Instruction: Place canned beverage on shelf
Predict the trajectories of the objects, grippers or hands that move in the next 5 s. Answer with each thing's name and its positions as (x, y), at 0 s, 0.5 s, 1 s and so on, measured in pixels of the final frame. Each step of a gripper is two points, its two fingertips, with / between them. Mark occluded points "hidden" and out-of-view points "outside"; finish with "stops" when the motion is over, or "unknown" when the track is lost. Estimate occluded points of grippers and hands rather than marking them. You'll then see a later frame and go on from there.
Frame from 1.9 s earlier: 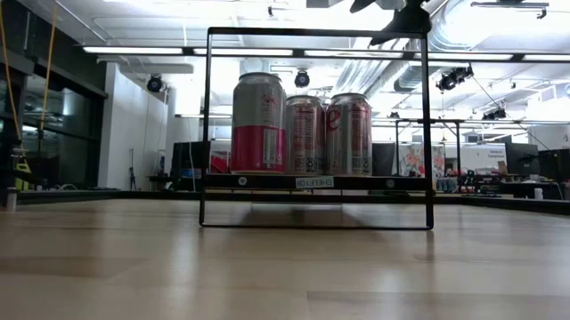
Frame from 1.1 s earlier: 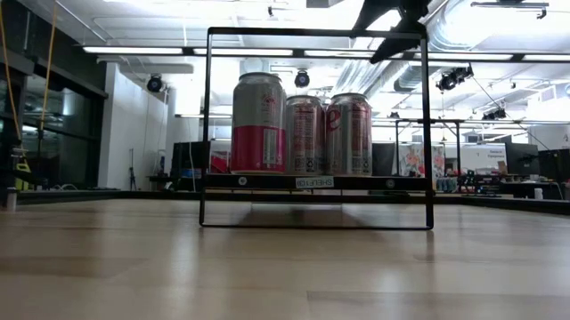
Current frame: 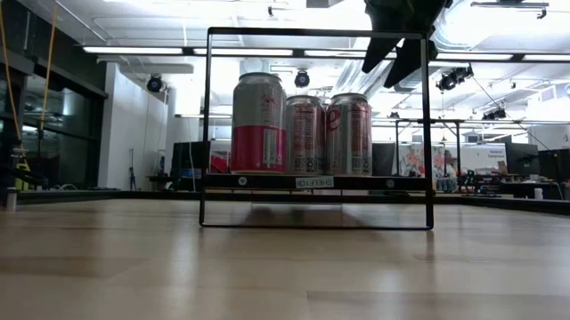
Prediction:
silver and pink beverage can: hidden hidden hidden hidden (63, 76) (124, 154) (139, 156) (135, 159) (135, 159) (135, 159) (140, 137)
robot's left gripper: outside outside outside outside (90, 72)/(80, 57) (137, 136)/(137, 135) (148, 136)/(150, 134) (148, 100)/(153, 85) (99, 108)/(102, 78) (133, 138)/(135, 127) (145, 147)/(150, 139)
robot's right gripper: (365, 73)/(384, 88) (365, 73)/(384, 88) (366, 73)/(384, 87) (370, 71)/(382, 87) (369, 68)/(381, 87) (377, 67)/(389, 88) (378, 68)/(389, 88) (377, 68)/(389, 88) stops

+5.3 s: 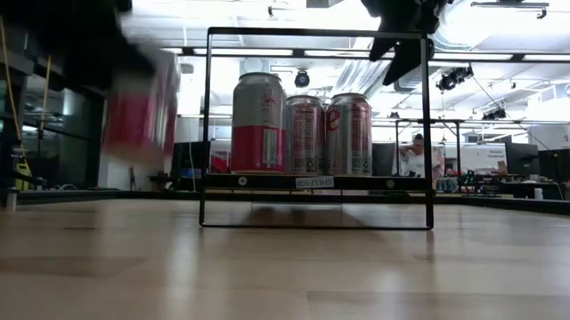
silver and pink beverage can: (142, 104) (220, 0) (306, 0) (313, 0) (343, 1) (377, 33) (387, 59) (382, 69) (378, 79) (377, 72) (375, 65)
robot's left gripper: (151, 107)/(155, 93) outside outside outside outside outside outside outside (275, 7)/outside (348, 40)/(358, 13) (350, 51)/(361, 24)
robot's right gripper: (372, 63)/(384, 86) outside/(315, 8) outside outside outside (397, 26)/(389, 64) (368, 79)/(369, 108) (361, 100)/(361, 127) (363, 75)/(360, 108) (363, 68)/(359, 102) (362, 63)/(355, 94)

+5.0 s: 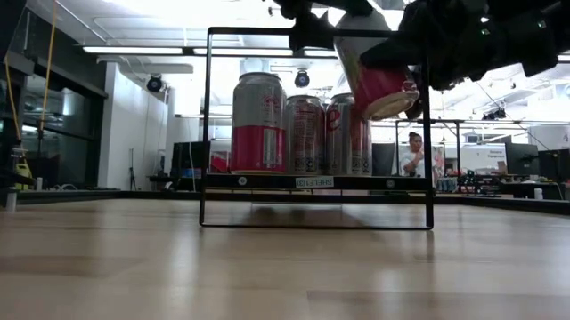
silver and pink beverage can: (375, 65) (369, 56) (362, 46) (319, 48) (327, 35) (314, 69) (313, 100) (313, 115) (313, 115) (313, 120) (313, 124)
robot's left gripper: (350, 51)/(361, 24) (354, 55)/(363, 29) (345, 48)/(351, 28) (309, 43)/(315, 26) (313, 30)/(319, 10) (311, 60)/(316, 46) (313, 88)/(314, 78) (315, 102)/(315, 92) stops
robot's right gripper: (362, 63)/(355, 94) (355, 62)/(348, 90) (356, 38)/(349, 74) outside/(386, 41) outside/(400, 43) (403, 17)/(401, 55) (401, 21)/(401, 58) stops

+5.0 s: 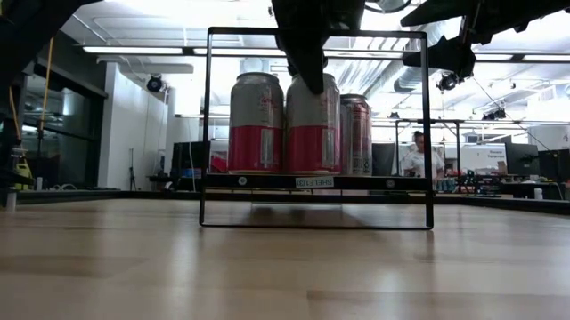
robot's left gripper: (314, 106)/(315, 94) (309, 50)/(310, 29) outside outside outside outside (169, 12)/outside (160, 44)/(159, 42) (157, 55)/(157, 55) (158, 62)/(158, 62) (158, 63)/(158, 62)
robot's right gripper: (402, 25)/(402, 61) (401, 23)/(402, 61) (401, 22)/(403, 60) (401, 20)/(402, 58) outside/(397, 41) outside (441, 3)/(441, 3) (434, 24)/(434, 24) (436, 78)/(436, 78) (447, 120)/(447, 120) (450, 129)/(450, 129)

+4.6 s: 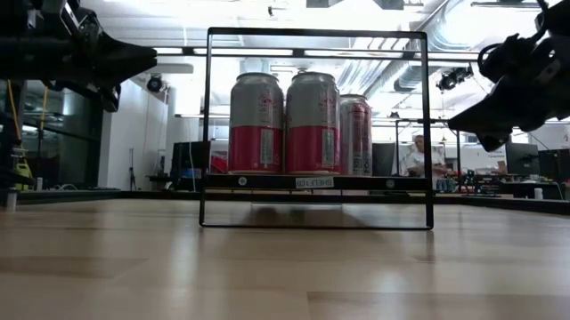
robot's left gripper: (158, 62)/(158, 62) (158, 63)/(158, 62) (158, 63)/(158, 62) (138, 68)/(138, 67) (141, 68)/(140, 67) (141, 73)/(141, 72) stops
robot's right gripper: (449, 125)/(449, 125) (450, 129)/(450, 129) (450, 129)/(450, 129) (451, 131)/(451, 131) (451, 131)/(451, 131) (451, 130)/(451, 130) (444, 77)/(444, 77) stops

